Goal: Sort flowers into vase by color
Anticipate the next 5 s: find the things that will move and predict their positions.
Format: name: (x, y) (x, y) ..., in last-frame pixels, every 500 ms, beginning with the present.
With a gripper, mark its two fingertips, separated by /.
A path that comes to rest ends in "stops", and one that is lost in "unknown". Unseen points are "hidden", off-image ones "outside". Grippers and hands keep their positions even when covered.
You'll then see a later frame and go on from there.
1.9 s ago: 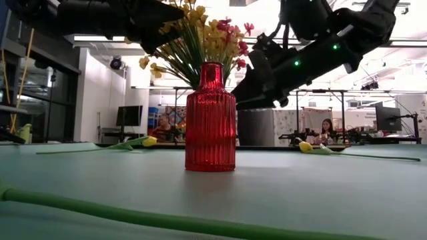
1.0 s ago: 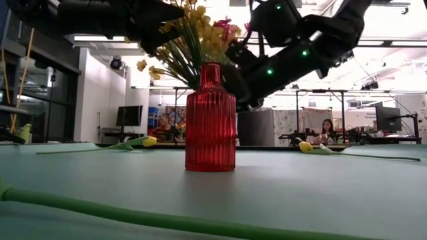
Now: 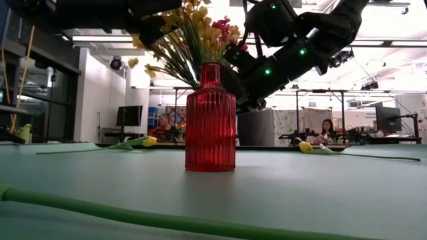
yellow flower bunch: (176, 53) (130, 84) (137, 103) (141, 87) (143, 69) (122, 53) (93, 43) (87, 95) (89, 135) (90, 144) (90, 147)
yellow flower bunch: (199, 51) (193, 47) (193, 47) (192, 46) (191, 46) (191, 46) (193, 45) stops
robot's left gripper: (185, 20)/(181, 4) (168, 15)/outside (175, 19)/(171, 1) (170, 9)/outside outside outside outside outside (51, 108)/(39, 83) (61, 142)/(66, 134) (76, 159)/(83, 157)

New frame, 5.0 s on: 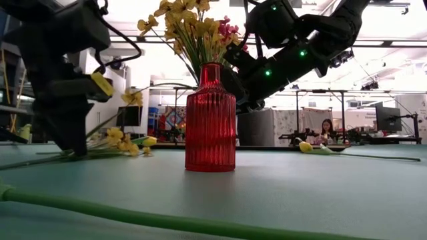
yellow flower bunch: (90, 147) (100, 142) (110, 93) (113, 28) (116, 4) (108, 2) (108, 2) (153, 3) (165, 7) (184, 19) (191, 26)
robot's left gripper: (76, 159)/(83, 157) (75, 159)/(75, 159) (78, 109)/(78, 109) (94, 46)/(94, 46) (104, 7)/(104, 7) outside outside outside (165, 21)/(165, 21) (187, 31)/(187, 31) (201, 35)/(201, 35)
robot's right gripper: (205, 121)/(213, 121) (205, 120)/(213, 121) (205, 120)/(213, 121) (202, 116)/(211, 117) (199, 111)/(208, 113) (198, 108)/(206, 109) stops

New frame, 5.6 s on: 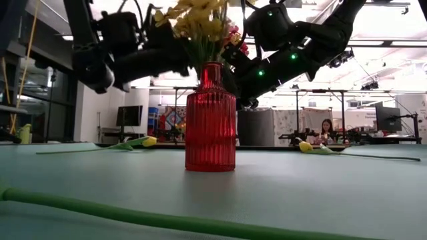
yellow flower bunch: (199, 35) (202, 39) (206, 42) (209, 45) (212, 47) (211, 49) (211, 52) stops
yellow flower bunch: (199, 45) (201, 45) (202, 45) (201, 46) (200, 48) (200, 50) (200, 55) stops
robot's left gripper: (218, 42)/(218, 42) (219, 60)/(219, 60) (211, 75)/(211, 75) (208, 84)/(208, 84) (207, 89)/(206, 79) (192, 86)/(189, 69) (166, 60)/(159, 40) (169, 44)/(154, 19) (160, 29)/(137, 3) stops
robot's right gripper: (198, 108)/(207, 111) (198, 109)/(207, 111) (198, 109)/(206, 111) (198, 108)/(206, 111) (198, 109)/(207, 111) (198, 109)/(206, 111) (205, 115)/(214, 119) (205, 118)/(215, 123) (205, 117)/(214, 122) (199, 114)/(209, 121) (200, 114)/(210, 121)

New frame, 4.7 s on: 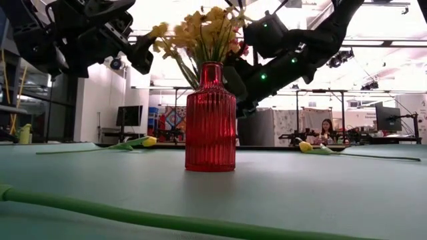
yellow flower bunch: (211, 53) (213, 53) (211, 55) (211, 57) (212, 58) stops
yellow tulip: (347, 153) (347, 153) (347, 153) (347, 153) (347, 153) (347, 153) (347, 153) (347, 153) (347, 153) (345, 148) (337, 125)
robot's right gripper: (201, 116)/(210, 121) (200, 115)/(210, 120) (203, 120)/(215, 122) (204, 124)/(218, 123) (231, 110)/(241, 113) (285, 145)/(299, 143) (307, 151)/(323, 145) (321, 149)/(341, 137) (315, 153)/(337, 151) (319, 156)/(336, 155) (333, 156)/(334, 156)

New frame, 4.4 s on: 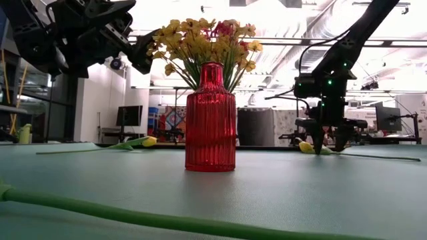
yellow tulip: (347, 153) (339, 129) (331, 106) (285, 39) (236, 10) (226, 22) (219, 33) (219, 38) (220, 43) (220, 46) (221, 47)
robot's right gripper: (318, 155)/(336, 155) (329, 158)/(330, 158) (314, 102)/(314, 103) outside outside outside outside outside outside outside/(229, 7) (255, 7)/(254, 30)

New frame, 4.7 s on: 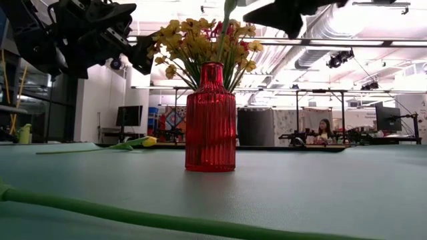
yellow tulip: (110, 147) (110, 147) (110, 147) (110, 147) (110, 147) (110, 147) (110, 147) (111, 137) (119, 80) (123, 61) (128, 42)
robot's left gripper: (161, 32)/(138, 8) (162, 39)/(140, 15) (158, 14)/outside (155, 61)/(152, 44) (111, 119)/(125, 117) (104, 142)/(119, 146) (113, 148)/(122, 151) (119, 139)/(119, 139) (131, 77)/(131, 77) outside outside
robot's right gripper: outside/(241, 16) (260, 22)/(260, 44) (263, 33)/(264, 52) (264, 37)/(266, 56) (261, 42)/(266, 58) (256, 47)/(262, 61) (257, 48)/(263, 61) (257, 49)/(263, 62) (259, 53)/(266, 67) stops

